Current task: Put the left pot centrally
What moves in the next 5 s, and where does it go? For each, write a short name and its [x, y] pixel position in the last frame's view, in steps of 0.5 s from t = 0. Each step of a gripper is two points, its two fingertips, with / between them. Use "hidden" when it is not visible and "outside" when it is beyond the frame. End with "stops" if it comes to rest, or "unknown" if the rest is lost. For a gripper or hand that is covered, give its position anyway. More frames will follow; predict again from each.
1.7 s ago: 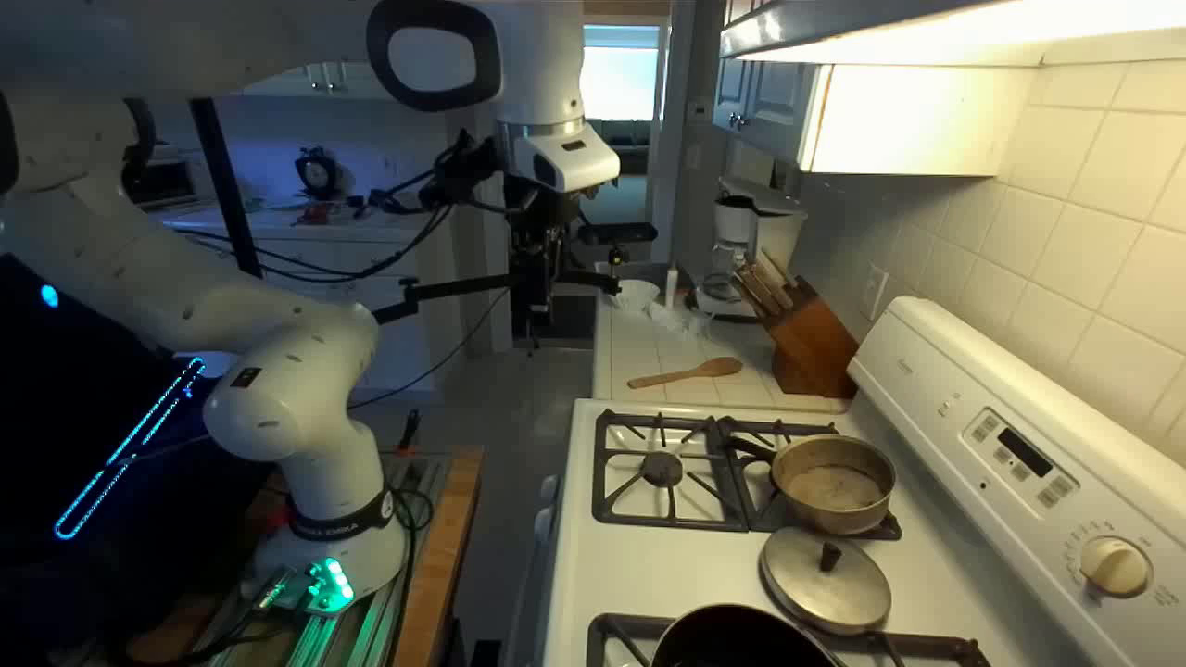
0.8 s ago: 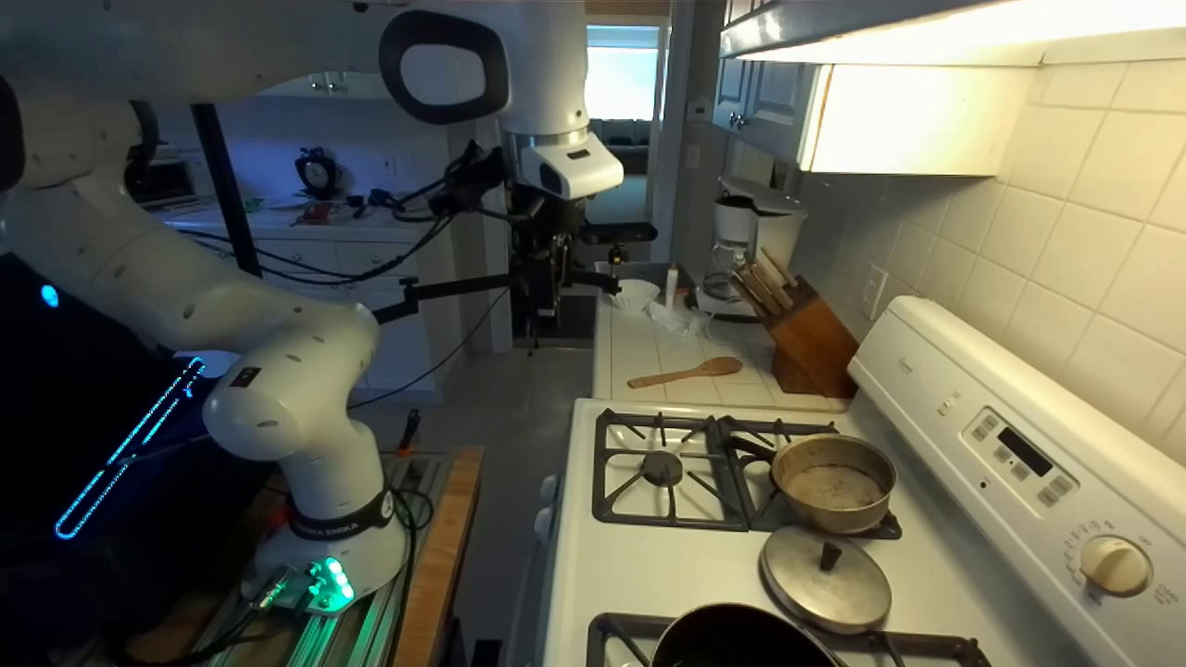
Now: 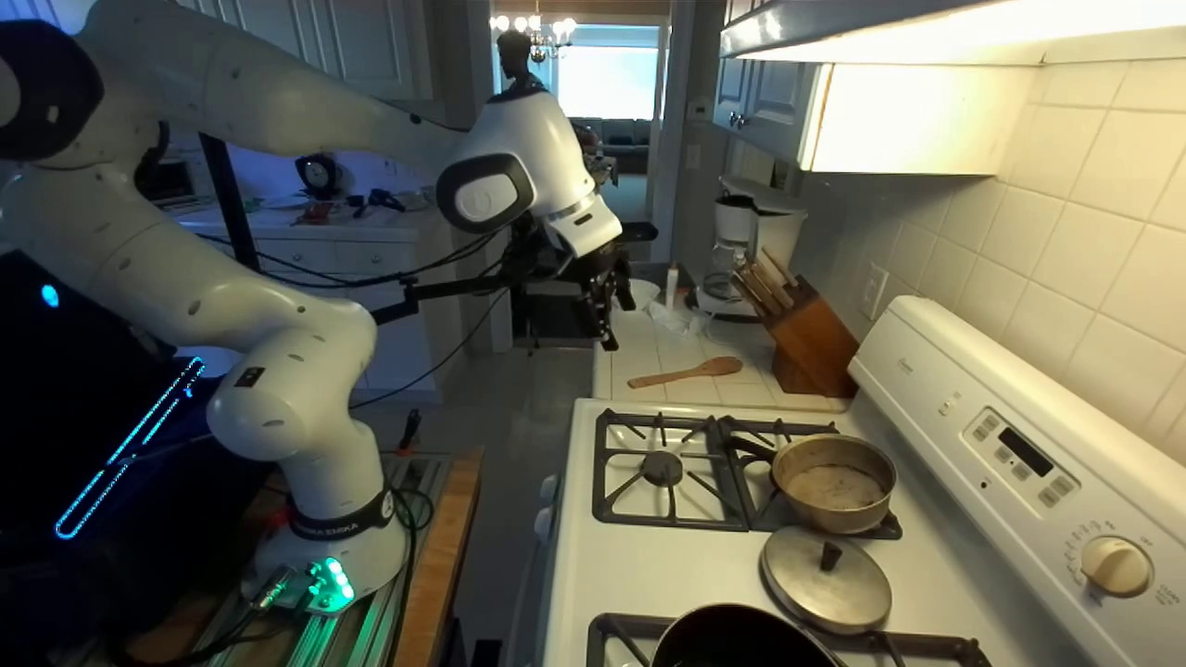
gripper: [613, 348]/[630, 312] [652, 350]/[661, 315] [682, 391]/[694, 356] [682, 397]/[694, 362] [676, 404]/[692, 370] [684, 409]/[703, 376] [702, 417]/[723, 383] [714, 429]/[736, 394] [729, 445]/[752, 410] [741, 454]/[763, 421] [749, 462]/[767, 436]

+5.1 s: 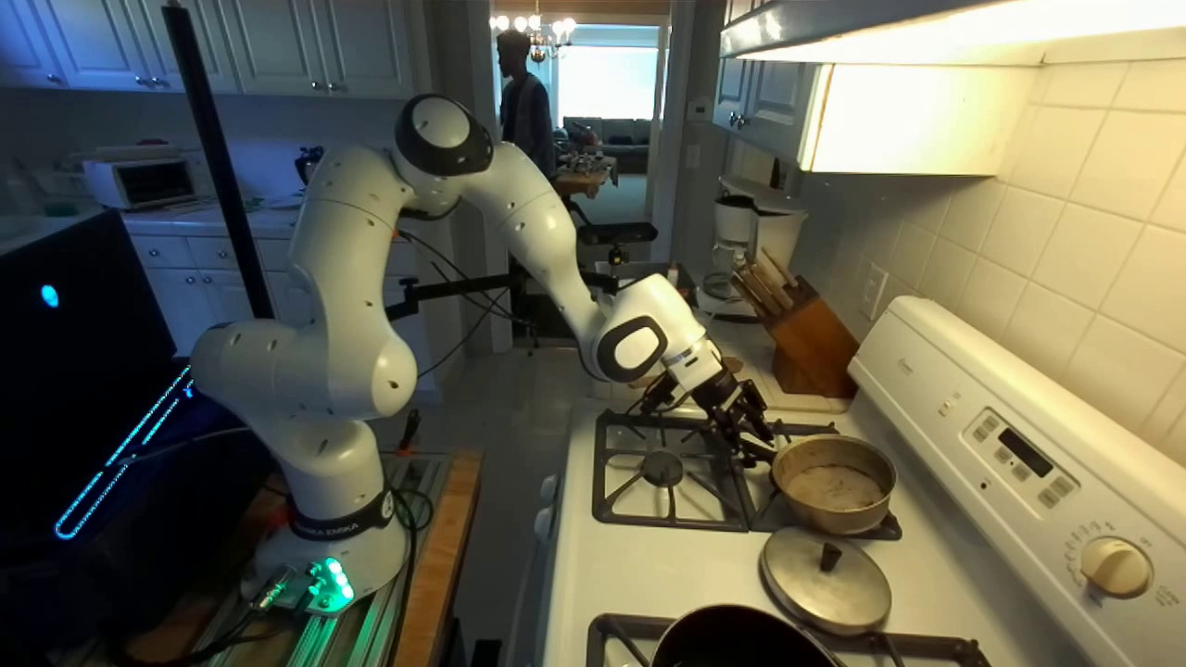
small metal saucepan with black handle: [827, 482] [830, 478] [841, 464] [852, 449] [820, 446] [792, 448] [786, 434] [792, 428] [801, 426] [799, 430] [796, 435]
gripper: [750, 464]/[767, 438] [760, 457]/[765, 448] [766, 452]/[771, 443] [780, 433]/[785, 424] [743, 431]/[746, 424] [719, 425]/[722, 417] [714, 416]/[716, 408] [726, 403]/[727, 394] [733, 411]/[735, 401] [723, 421]/[725, 412] [723, 423]/[725, 414]

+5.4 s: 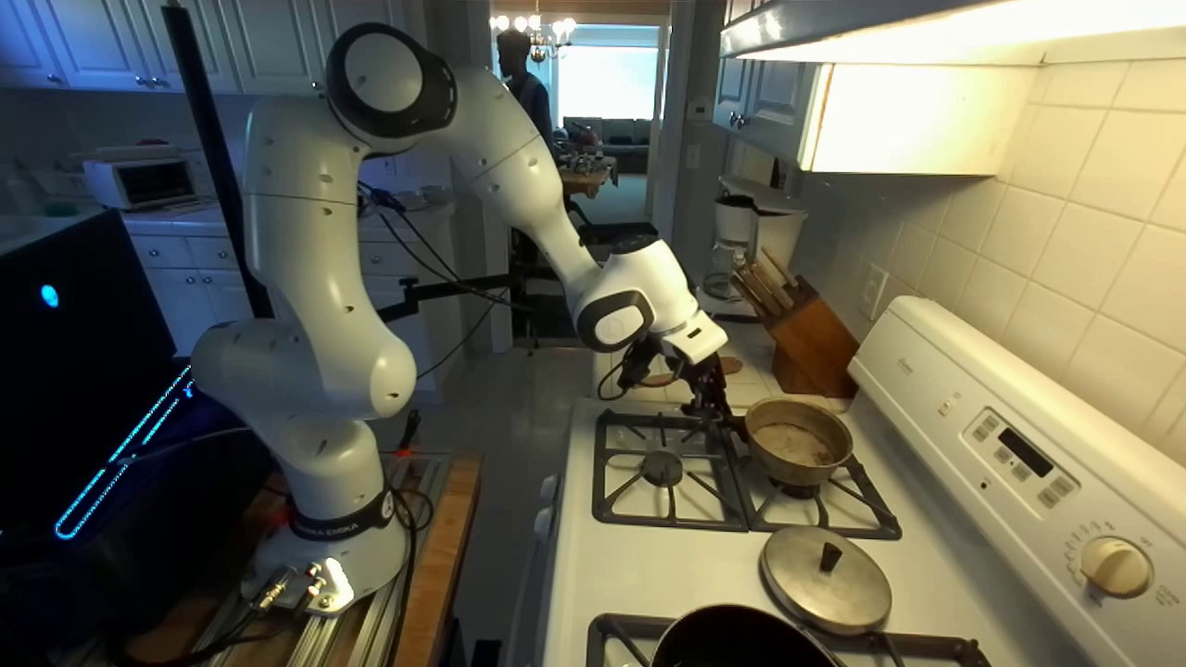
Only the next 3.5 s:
gripper: [724, 425]/[726, 416] [728, 427]/[730, 418] [729, 430]/[730, 420] [735, 432]/[738, 411] [750, 424]/[755, 387] [782, 387]/[789, 353] [757, 374]/[759, 349] [721, 381]/[715, 353]

